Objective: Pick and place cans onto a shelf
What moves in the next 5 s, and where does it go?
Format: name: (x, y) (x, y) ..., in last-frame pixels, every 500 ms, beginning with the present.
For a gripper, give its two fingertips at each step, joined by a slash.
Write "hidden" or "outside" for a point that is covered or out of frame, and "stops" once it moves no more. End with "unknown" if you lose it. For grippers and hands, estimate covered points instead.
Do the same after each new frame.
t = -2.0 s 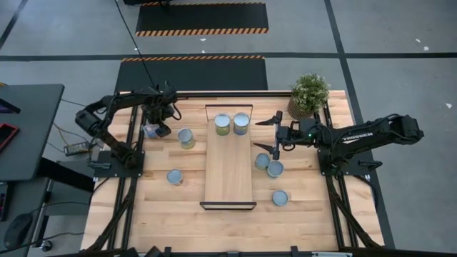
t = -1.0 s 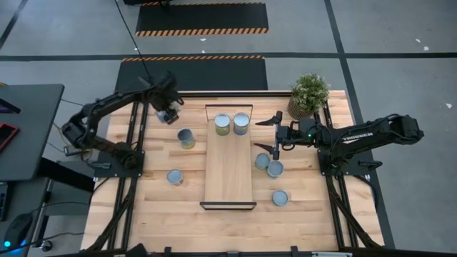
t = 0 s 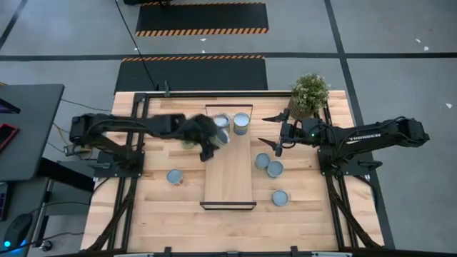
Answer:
white-labelled can: (219, 138) (233, 157) (237, 156) (240, 155) stops
robot's left gripper: (215, 134)/(219, 148) (228, 151)/(230, 166) (234, 142)/(238, 155) (239, 148)/(243, 162) (238, 148)/(242, 162) (238, 148)/(243, 161) (240, 146)/(245, 160) stops
robot's right gripper: (258, 138)/(262, 120) (258, 139)/(262, 120) (256, 147)/(258, 128) (254, 151)/(256, 132) stops

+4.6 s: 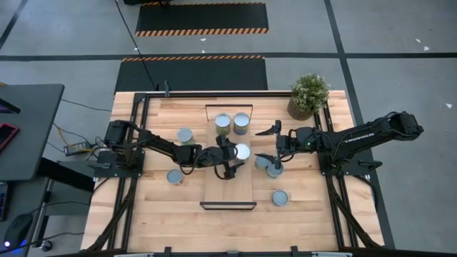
white-labelled can: (241, 153) (241, 153) (241, 153) (241, 153) (241, 153) (241, 153) (242, 153) (242, 146) (241, 141) stops
robot's left gripper: (240, 146)/(244, 162) (241, 145)/(246, 161) (242, 142)/(245, 160) (233, 147)/(233, 166) (229, 153)/(229, 172) (229, 157)/(229, 175) (234, 157)/(235, 175) (234, 155)/(236, 173) (233, 147)/(236, 165) (234, 143)/(238, 160) (234, 138)/(239, 155)
robot's right gripper: (255, 154)/(255, 135) (255, 154)/(255, 135) (255, 154)/(255, 135) (255, 154)/(255, 135) (254, 152)/(255, 134) (251, 158)/(254, 141) (248, 161)/(251, 143) (247, 151)/(252, 134) (247, 144)/(254, 129) (246, 149)/(253, 133) (247, 143)/(254, 127)

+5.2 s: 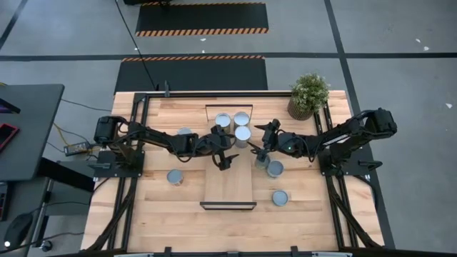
green-labelled can: (186, 138) (186, 138) (186, 138) (186, 138) (187, 139) (189, 140) (190, 141) (192, 142) (195, 141) (200, 138) (208, 141)
robot's left gripper: (234, 138)/(239, 155) (224, 152)/(226, 169) (196, 145)/(200, 163) (175, 143)/(181, 158) (175, 138)/(184, 150) (181, 135)/(190, 147) (188, 136)/(193, 150) (189, 137)/(193, 150) (193, 136)/(197, 148) (197, 133)/(201, 146) (206, 135)/(209, 148)
robot's right gripper: (247, 142)/(254, 126) (247, 147)/(253, 131) (247, 148)/(253, 132) (247, 148)/(253, 131) (246, 149)/(253, 132) stops

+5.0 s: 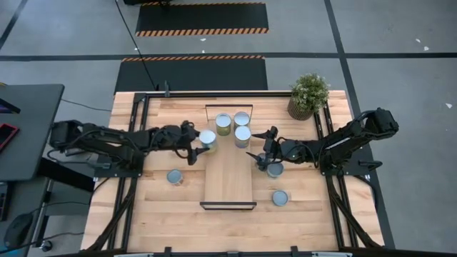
green-labelled can: (208, 141) (217, 144) (223, 146) stops
robot's left gripper: (206, 135)/(209, 148) (215, 141)/(219, 153) (221, 142)/(225, 155) (220, 140)/(224, 153) (220, 139)/(224, 152) (221, 139)/(224, 152) (221, 140)/(225, 156) (221, 136)/(226, 153) (223, 133)/(228, 151) (227, 141)/(229, 161) (225, 160)/(223, 180)

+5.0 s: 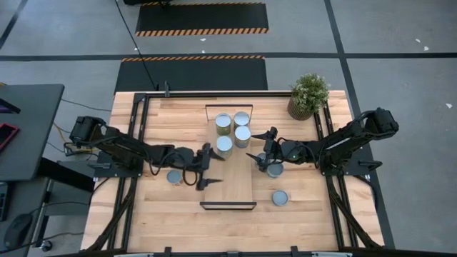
green-labelled can: (224, 146) (224, 146) (224, 146) (224, 143) (224, 140) stops
robot's left gripper: (225, 160)/(223, 180) (222, 161)/(221, 180) (224, 156)/(226, 175) (225, 156)/(227, 174) (227, 150)/(231, 168) (228, 146)/(232, 164) (226, 154)/(228, 173) (216, 153)/(218, 171) (208, 148)/(211, 165) (199, 150)/(201, 167) (199, 150)/(201, 167)
robot's right gripper: (246, 153)/(251, 136) (246, 153)/(251, 136) (246, 153)/(251, 136) (245, 152)/(251, 136) (246, 159)/(251, 143) (246, 161)/(251, 144) (246, 166)/(249, 148) (250, 167)/(253, 149) (255, 166)/(258, 150) (259, 169)/(262, 153) (260, 167)/(263, 155)

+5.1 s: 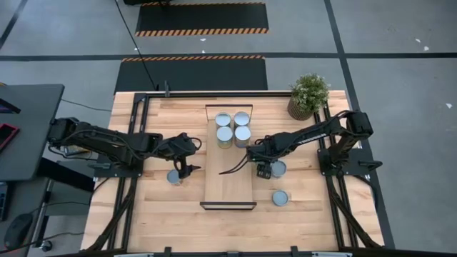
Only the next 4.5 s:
robot's left gripper: (199, 150)/(201, 167) (199, 150)/(201, 167) (199, 149)/(202, 167) (199, 150)/(201, 167) (199, 150)/(201, 167) (199, 150)/(201, 167) (199, 154)/(200, 171) (190, 160)/(191, 178) (168, 169)/(173, 186) (163, 168)/(168, 185)
robot's right gripper: (261, 167)/(264, 154) (251, 166)/(253, 152) (243, 173)/(244, 159) (240, 174)/(240, 156) (240, 166)/(245, 148) (239, 160)/(246, 143) (238, 163)/(243, 145) (249, 163)/(255, 144) stops

